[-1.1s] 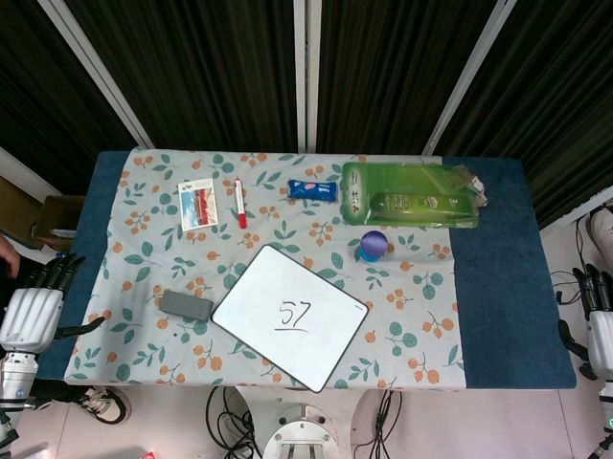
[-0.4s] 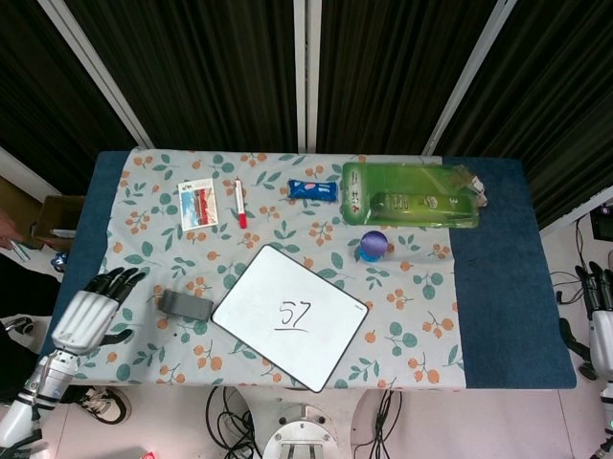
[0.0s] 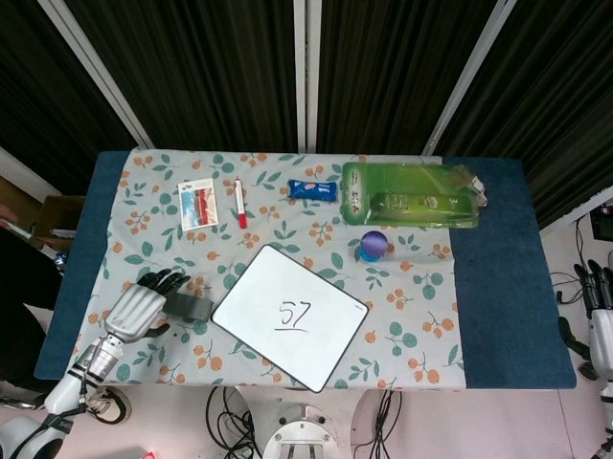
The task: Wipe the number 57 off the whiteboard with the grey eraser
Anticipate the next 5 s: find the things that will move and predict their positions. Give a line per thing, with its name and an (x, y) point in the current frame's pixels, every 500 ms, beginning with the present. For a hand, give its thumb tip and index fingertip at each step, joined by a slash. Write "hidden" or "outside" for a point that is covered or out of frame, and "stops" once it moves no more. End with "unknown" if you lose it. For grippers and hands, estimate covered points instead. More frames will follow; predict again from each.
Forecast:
grey eraser: (186, 305) (186, 305) (186, 305) (186, 305) (186, 306) (188, 306) (192, 303) (239, 315) (272, 326) (284, 330) (291, 310)
left robot hand: (169, 326)/(190, 277) (176, 326)/(195, 285) (182, 324)/(198, 290) (183, 321)/(197, 292) (182, 319)/(195, 294) (184, 319)/(196, 293) (188, 316)/(199, 290) (233, 327)/(247, 303) (264, 336)/(281, 314) (276, 339)/(293, 317) (284, 319)/(300, 297)
human hand: (9, 228)/(17, 221) (15, 214)/(24, 205) (9, 299)/(24, 291) (11, 253)/(21, 245) (4, 220)/(11, 214) (8, 236)/(18, 228) (12, 276)/(24, 268) outside outside (9, 262)/(19, 251) (7, 249)/(16, 239)

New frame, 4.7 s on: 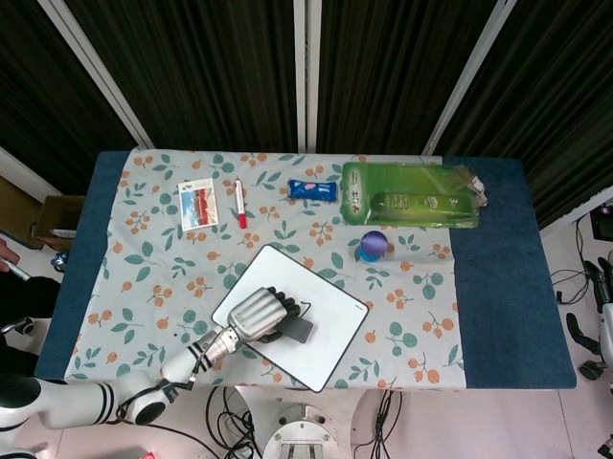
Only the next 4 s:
grey eraser: (288, 324) (292, 300) (293, 284) (305, 303) (302, 330) (271, 340) (223, 287) (183, 273) (184, 274)
left robot hand: (282, 334)/(299, 312) (286, 310)/(301, 287) (287, 294)/(302, 271) (298, 312)/(314, 289) (294, 339)/(313, 318) (263, 349)/(284, 327) (216, 299)/(231, 273) (180, 286)/(188, 259) (178, 287)/(191, 240)
human hand: (8, 271)/(18, 260) (6, 234)/(15, 225) (3, 229)/(11, 220) outside (2, 241)/(9, 231) (7, 220)/(14, 210) outside outside (10, 222)/(20, 214)

